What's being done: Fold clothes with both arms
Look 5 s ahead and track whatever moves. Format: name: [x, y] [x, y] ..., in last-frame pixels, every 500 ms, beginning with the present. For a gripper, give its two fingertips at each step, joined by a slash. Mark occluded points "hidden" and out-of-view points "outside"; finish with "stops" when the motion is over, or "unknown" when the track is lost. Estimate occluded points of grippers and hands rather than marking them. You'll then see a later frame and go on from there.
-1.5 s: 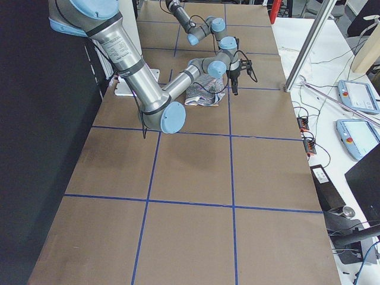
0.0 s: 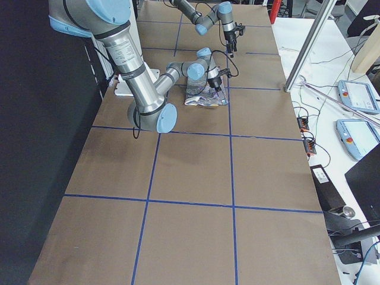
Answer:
robot's left gripper: [236, 53]/[232, 59] [236, 53]/[232, 59] [235, 52]/[232, 57] [235, 52]/[231, 57] [234, 52]/[231, 57] [234, 52]/[231, 57] [234, 52]/[231, 57] [232, 46]/[228, 51] [234, 17]/[228, 24] outside/[223, 5] outside/[216, 2]
robot's right gripper: [226, 102]/[229, 107] [228, 93]/[231, 100] [217, 81]/[219, 90] [201, 82]/[200, 92] [197, 88]/[196, 98] [195, 92]/[194, 102] [197, 90]/[196, 100] [213, 85]/[213, 96] [223, 108]/[228, 120] [212, 156]/[216, 174] [202, 182]/[202, 202]

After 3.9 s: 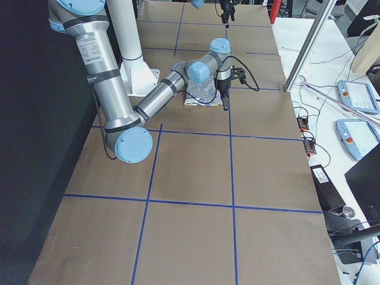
robot's left gripper: [233, 24]/[228, 31] outside/[225, 7] outside/[219, 1] outside/[211, 4] outside/[213, 1] outside/[212, 1] outside/[211, 1] stops
robot's right gripper: [223, 98]/[226, 110] [215, 145]/[221, 161] [205, 178]/[205, 198] [197, 189]/[195, 209] stops

